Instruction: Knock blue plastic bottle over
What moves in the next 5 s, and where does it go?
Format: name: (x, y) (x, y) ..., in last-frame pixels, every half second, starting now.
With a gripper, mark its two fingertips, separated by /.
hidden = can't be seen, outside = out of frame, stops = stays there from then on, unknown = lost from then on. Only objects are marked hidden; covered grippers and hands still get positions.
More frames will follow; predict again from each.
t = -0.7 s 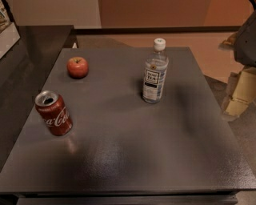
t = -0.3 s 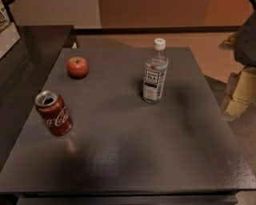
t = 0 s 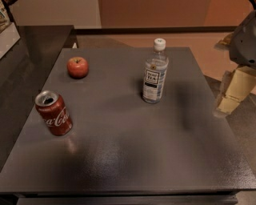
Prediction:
clear plastic tea bottle: (155, 74) (155, 74) (155, 74) (155, 74) (155, 74) (155, 74) (155, 74) (158, 66) (160, 58) (164, 51) (164, 52)
robot gripper with tan fingers: (218, 115)/(215, 47) (196, 102)/(201, 44) (183, 95)/(191, 43) (174, 89)/(183, 43) (166, 88)/(173, 43) (158, 86)/(164, 48) (150, 79)/(155, 60) (153, 69)/(157, 51) (156, 60)/(158, 43) (159, 54)/(161, 39) (159, 56)/(160, 42)

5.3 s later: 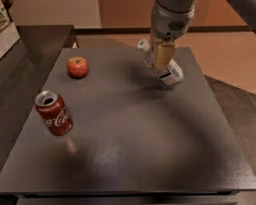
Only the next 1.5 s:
clear plastic tea bottle: (162, 64) (158, 74) (156, 78) (154, 79)
robot gripper with tan fingers: (157, 68)/(157, 53) (154, 79)/(153, 64) (152, 83)/(150, 68) (151, 84)/(149, 69)

